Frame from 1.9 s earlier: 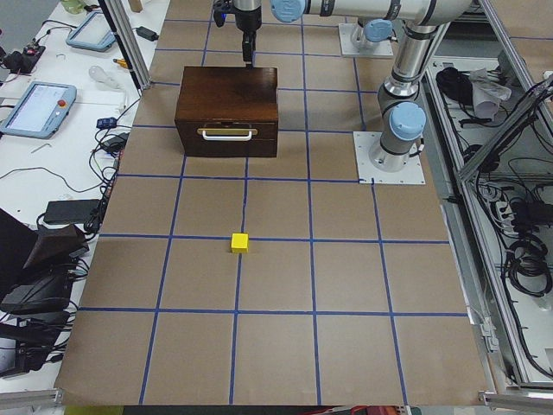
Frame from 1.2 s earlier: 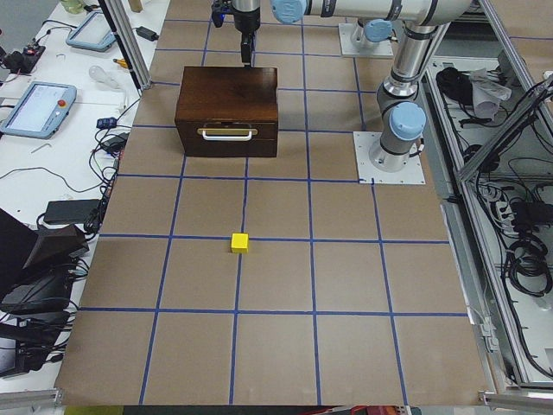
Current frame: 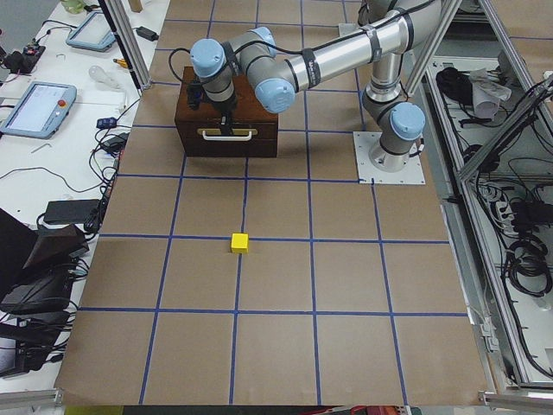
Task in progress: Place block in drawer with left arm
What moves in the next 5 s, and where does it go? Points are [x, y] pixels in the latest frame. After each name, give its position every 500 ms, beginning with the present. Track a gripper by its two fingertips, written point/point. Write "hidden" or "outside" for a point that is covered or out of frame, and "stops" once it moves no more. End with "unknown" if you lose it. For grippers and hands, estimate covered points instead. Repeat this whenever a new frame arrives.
robot's left gripper: [231, 132]/[234, 108] [229, 148]/[233, 124] [229, 155]/[231, 132] [230, 158]/[230, 135] [230, 159]/[230, 136] [230, 160]/[230, 137] [231, 160]/[231, 138] [230, 160]/[231, 138] [228, 161]/[230, 139] stops

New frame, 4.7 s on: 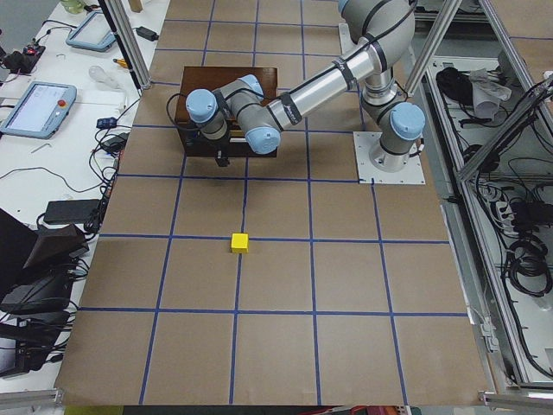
wooden drawer with white handle: [227, 115] [227, 119] [227, 123] [227, 127] [226, 131] [226, 135] [226, 137] stops
robot's left gripper: [227, 163]/[229, 141] [228, 166]/[229, 143] [228, 172]/[229, 149] [229, 177]/[230, 153] [230, 182]/[230, 158] [229, 187]/[230, 162] [229, 189]/[229, 165] [229, 192]/[230, 167] [228, 193]/[229, 168] [226, 190]/[227, 164] [225, 204]/[233, 179]

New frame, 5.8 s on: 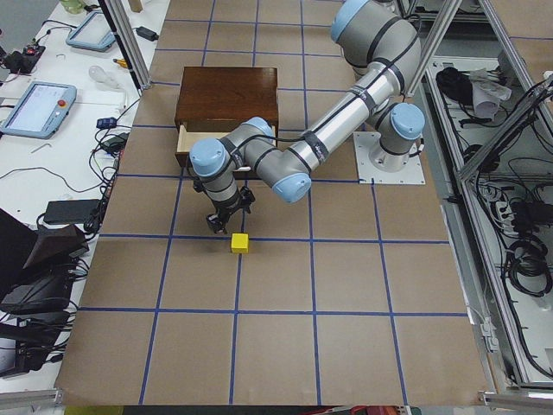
yellow block: [239, 243] [239, 243] [239, 243] [239, 243] [239, 243] [239, 243] [239, 243] [239, 243] [240, 243] [240, 244] [235, 225]
robot's left gripper: [226, 231]/[247, 212] [227, 237]/[253, 228] [230, 242]/[256, 237] [228, 246]/[255, 244] [226, 242]/[253, 241] [229, 240]/[255, 240] [229, 242]/[254, 242] [229, 243]/[253, 243] [232, 244]/[251, 244] stops

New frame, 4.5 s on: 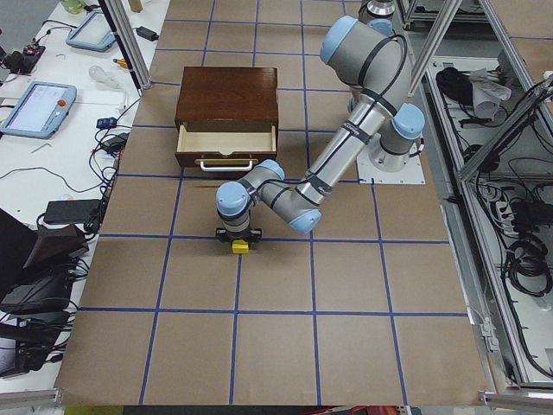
yellow block: [240, 244] [235, 223] [229, 203] [224, 183] [223, 163] [223, 143] [223, 134] [225, 138] [228, 142] stops
robot's left gripper: [234, 244]/[249, 245] [232, 243]/[247, 243] [223, 221]/[239, 222] [216, 173]/[233, 174] [215, 132]/[231, 133] [217, 132]/[232, 132] [218, 135]/[233, 136] [219, 139]/[235, 138] [216, 138]/[238, 137] [213, 125]/[240, 122] [221, 107]/[246, 99]

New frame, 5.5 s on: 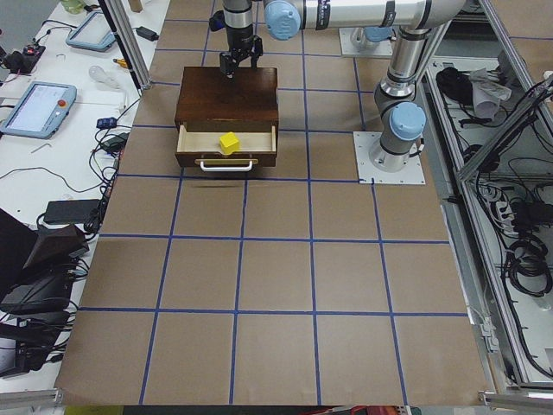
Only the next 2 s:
robot's left gripper: [234, 84]/[253, 72] [242, 73]/[252, 58] [248, 65]/[251, 50] stops

